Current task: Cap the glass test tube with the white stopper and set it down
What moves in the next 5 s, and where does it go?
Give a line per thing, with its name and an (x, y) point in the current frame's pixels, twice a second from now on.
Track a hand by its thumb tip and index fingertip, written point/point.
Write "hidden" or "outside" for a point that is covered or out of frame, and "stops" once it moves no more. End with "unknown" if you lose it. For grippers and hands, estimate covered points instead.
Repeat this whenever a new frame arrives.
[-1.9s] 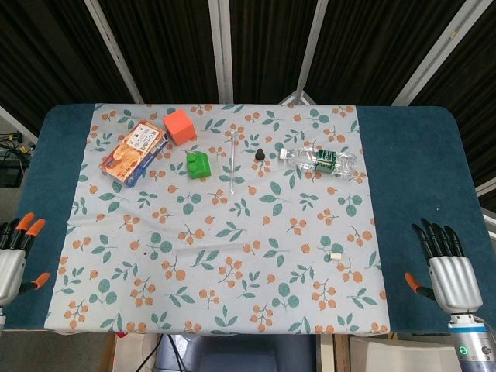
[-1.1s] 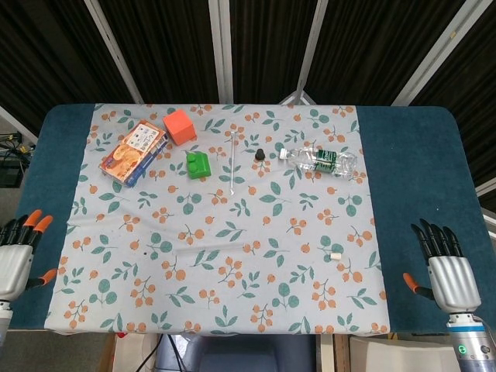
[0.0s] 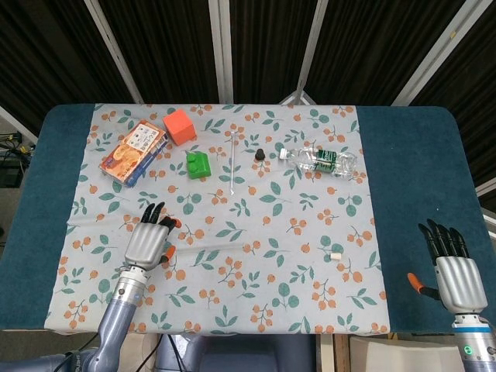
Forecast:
glass test tube: (209, 249) (209, 249) (209, 249) (209, 249) (210, 250) (211, 247) (199, 238) (186, 228) (172, 223) (160, 227) (154, 231)
left robot hand: (174, 247)/(180, 225) (193, 253)/(199, 232) (197, 254)/(201, 238) (201, 255)/(205, 240) (203, 253)/(206, 243) (203, 250)/(206, 241) (191, 242)/(195, 232) (177, 233)/(181, 222) (160, 228)/(164, 217) (145, 232)/(149, 221) (139, 237)/(143, 226)
right robot hand: (409, 274)/(419, 225) (408, 274)/(418, 225) (406, 275)/(416, 226) (405, 276)/(415, 226) (405, 276)/(416, 226) (405, 276)/(416, 226) (403, 277)/(414, 226) (394, 277)/(402, 226) (367, 274)/(368, 238) (346, 269)/(345, 246) (339, 266)/(338, 248)

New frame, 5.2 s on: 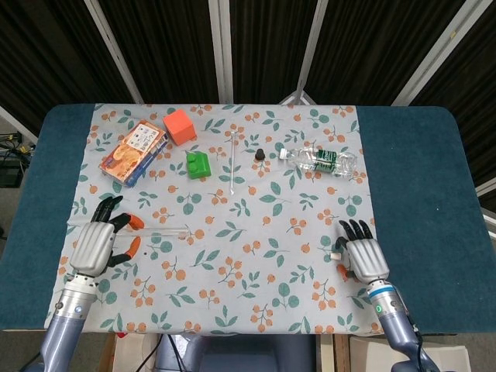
glass test tube: (153, 232) (152, 228) (154, 226) (156, 223) (180, 214) (204, 207) (220, 204) (227, 204) (232, 205) (236, 207) (238, 208)
white stopper: (336, 257) (336, 257) (336, 255) (336, 254) (334, 242) (331, 213) (317, 205) (297, 202) (293, 201) (288, 204) (283, 206)
left robot hand: (139, 238)/(143, 227) (137, 235)/(141, 224) (140, 232)/(144, 221) (144, 230)/(148, 219) (169, 219)/(172, 208) (196, 212)/(199, 202) (212, 210)/(215, 200) (218, 210)/(221, 201) (222, 211)/(226, 202) (226, 213)/(229, 204) (228, 214)/(231, 205)
right robot hand: (339, 266)/(337, 248) (338, 263)/(337, 249) (338, 261)/(338, 250) (339, 259)/(339, 249) (338, 248)/(339, 237) (335, 220)/(337, 208) (322, 212)/(323, 200) (304, 208)/(302, 197) (301, 205)/(298, 195) (296, 208)/(293, 198) (291, 211)/(288, 201)

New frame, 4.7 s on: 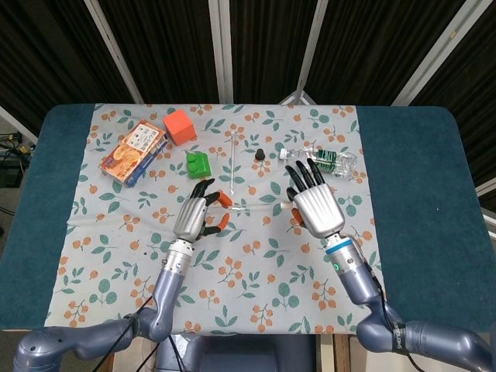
glass test tube: (237, 208) (238, 208) (243, 211) (243, 209) (243, 210) (243, 211) (245, 211) (247, 212) (249, 212) (247, 213) (235, 217)
white stopper: (286, 205) (281, 207) (284, 207) (285, 207) (283, 208) (282, 210) (281, 211) (281, 211) (283, 211) (281, 214) (269, 218)
left robot hand: (228, 214)/(231, 205) (229, 214)/(232, 205) (233, 217)/(236, 207) (232, 215)/(236, 205) (233, 216)/(236, 206) (233, 217)/(237, 207) (235, 217)/(239, 208) (238, 218)/(241, 209) (240, 219)/(243, 209) (237, 218)/(240, 209) (224, 221)/(227, 212)
right robot hand: (294, 210)/(291, 199) (289, 212)/(286, 202) (291, 212)/(289, 201) (292, 212)/(290, 201) (291, 212)/(288, 202) (290, 215)/(287, 204) (288, 215)/(286, 205) (289, 215)/(286, 205) (290, 215)/(287, 204) (296, 215)/(287, 192) (304, 215)/(295, 188)

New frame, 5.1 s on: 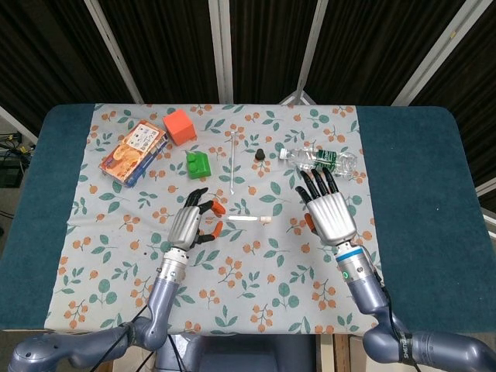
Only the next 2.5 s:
glass test tube: (232, 218) (213, 225) (198, 226) stops
white stopper: (266, 219) (246, 225) (232, 225) stops
left robot hand: (221, 222)/(224, 212) (204, 229)/(207, 219) (190, 231)/(192, 222) (184, 234)/(181, 218) (152, 239)/(150, 194) (82, 269)/(70, 216)
right robot hand: (306, 215)/(297, 188) (309, 212)/(301, 185) (307, 215)/(299, 188) (312, 221)/(305, 191) (353, 244)/(355, 195) (398, 272)/(411, 222)

